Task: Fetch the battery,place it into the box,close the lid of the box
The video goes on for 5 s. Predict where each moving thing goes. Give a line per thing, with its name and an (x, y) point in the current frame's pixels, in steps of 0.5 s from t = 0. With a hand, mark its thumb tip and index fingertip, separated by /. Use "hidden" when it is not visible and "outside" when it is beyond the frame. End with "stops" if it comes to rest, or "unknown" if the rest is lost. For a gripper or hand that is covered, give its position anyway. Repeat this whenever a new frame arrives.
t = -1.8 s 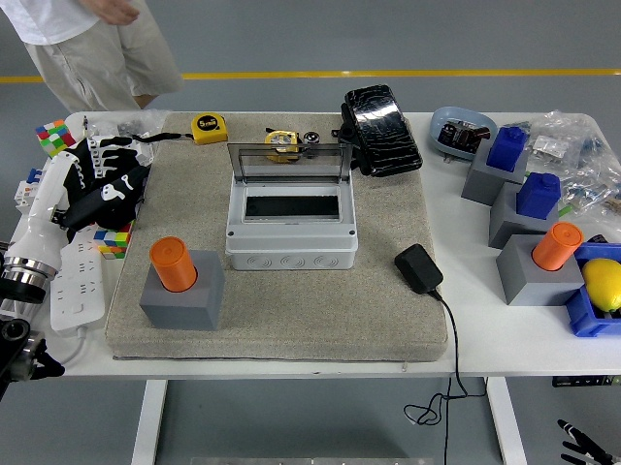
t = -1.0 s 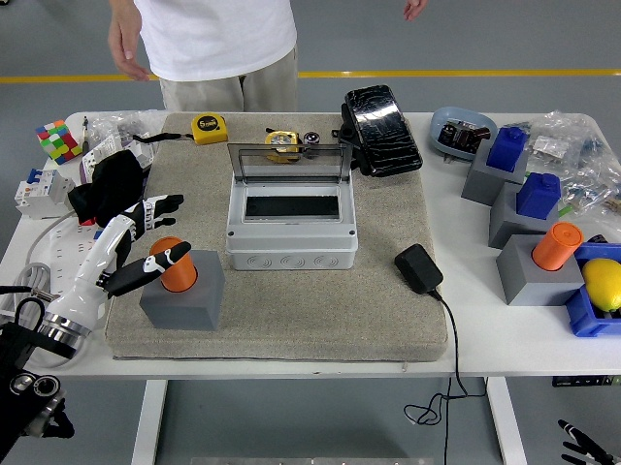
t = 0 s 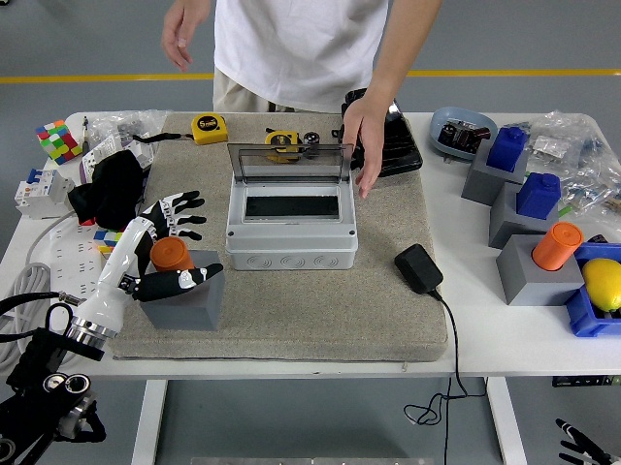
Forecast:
orange cylindrical battery: (175, 265) (175, 265) (175, 265) (177, 264) (172, 241) (215, 192) (250, 195) (281, 196) (294, 194) (292, 200) (283, 206)
left robot hand: (222, 266)/(199, 193) (223, 269)/(202, 212) (223, 267)/(204, 232) (220, 255)/(201, 252) (218, 232)/(199, 240) (258, 211)/(249, 201) (286, 213)/(283, 194) (312, 214)/(314, 188) (325, 211)/(328, 186) (325, 215)/(332, 187) (328, 218)/(337, 187)
human hand on the left: (181, 46)/(188, 67) (188, 55)/(189, 68) (196, 65)/(193, 71) (208, 74)/(203, 79) (211, 76)/(206, 82) (213, 78)/(209, 84) stops
human hand on the right: (346, 159)/(363, 196) (345, 162)/(359, 201) (343, 165)/(356, 206) stops

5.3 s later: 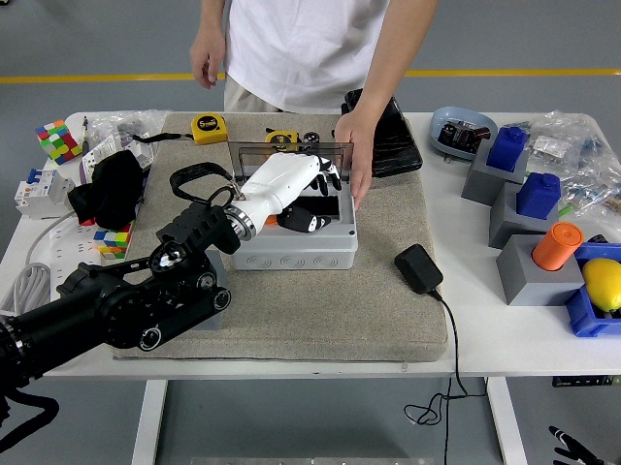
orange cylindrical battery: (273, 207) (272, 206) (272, 206) (272, 206) (274, 206) (288, 206) (302, 206) (311, 208) (316, 213) stops
left robot hand: (330, 220)/(340, 188) (336, 204)/(343, 168) (279, 191)/(289, 163) (229, 195)/(245, 178) (241, 211)/(254, 197) (267, 221)/(277, 201) (297, 217)/(304, 201) (315, 212)/(323, 193) (317, 198)/(324, 168) (320, 174)/(318, 125) (328, 180)/(309, 122)

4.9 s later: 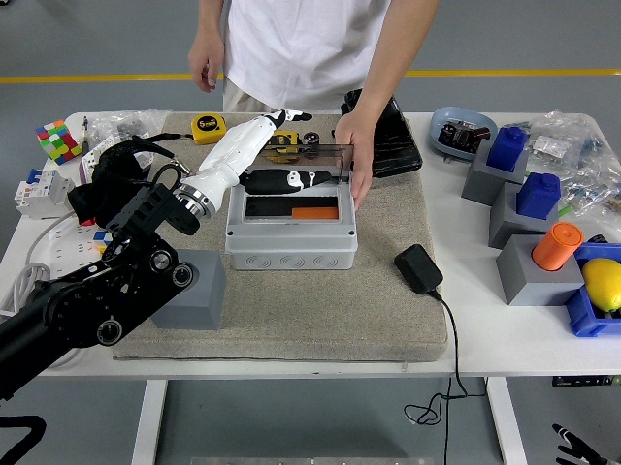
tinted transparent box lid: (291, 163) (284, 165) (287, 178) (288, 197) stops
left robot hand: (331, 175)/(311, 116) (317, 197)/(298, 143) (310, 217)/(294, 167) (306, 230)/(291, 183) (261, 216)/(252, 171) (223, 196)/(201, 158) (182, 154)/(161, 128) (164, 127)/(143, 100) (161, 129)/(141, 103) (158, 132)/(138, 108) (157, 144)/(139, 120)
right robot hand: (553, 425)/(558, 447) (555, 424)/(560, 447) (556, 425)/(561, 447) (556, 425)/(561, 447) (556, 425)/(561, 447) (557, 423)/(561, 445) (556, 417)/(559, 438) (557, 411)/(561, 431) (555, 419)/(558, 440) (552, 421)/(555, 443) (547, 430)/(550, 451)
human hand on the left: (212, 84)/(209, 92) (213, 86)/(210, 94) (213, 86)/(209, 94) (214, 85)/(210, 92) (185, 39)/(177, 51) outside outside outside outside outside outside
human hand on the right: (343, 167)/(355, 206) (339, 167)/(352, 205) (340, 169)/(353, 209) (341, 170)/(354, 210) (342, 155)/(364, 185) (172, 69)/(182, 88) outside outside outside outside outside

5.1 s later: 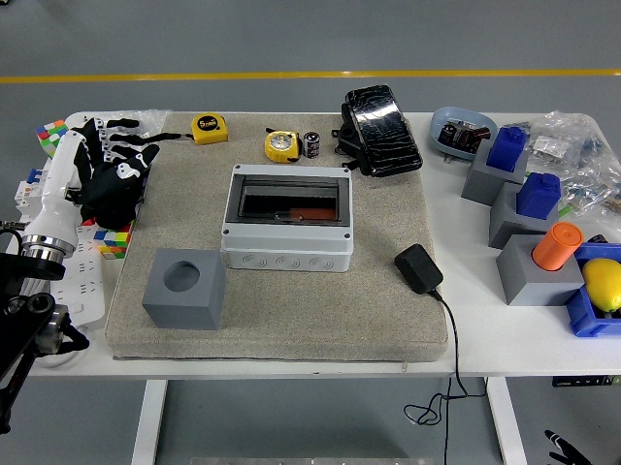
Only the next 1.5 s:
left robot hand: (157, 147)/(139, 123) (160, 155)/(142, 133) (159, 159)/(142, 138) (158, 160)/(142, 139)

